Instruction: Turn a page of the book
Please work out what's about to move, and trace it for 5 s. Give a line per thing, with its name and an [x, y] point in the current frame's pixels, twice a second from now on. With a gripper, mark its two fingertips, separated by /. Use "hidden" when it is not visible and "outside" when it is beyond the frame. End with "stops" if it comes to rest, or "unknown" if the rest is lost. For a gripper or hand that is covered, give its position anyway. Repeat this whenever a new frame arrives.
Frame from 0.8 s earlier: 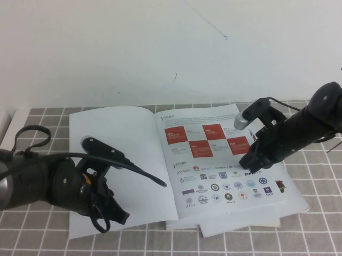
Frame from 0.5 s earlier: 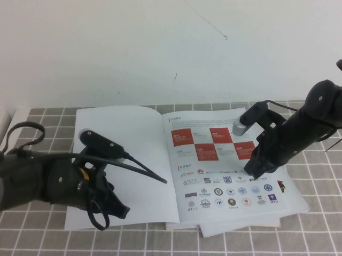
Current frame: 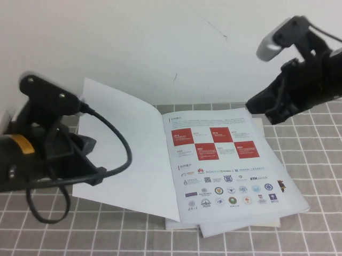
robot's left gripper: [95, 140]/[95, 140] [23, 161]/[24, 161] [51, 205]/[51, 205] [68, 232]/[68, 232] [63, 255]/outside [8, 242]/[8, 242] outside stops
robot's right gripper: [249, 106]/[249, 106] [322, 82]/[322, 82] outside outside outside outside outside outside outside outside outside

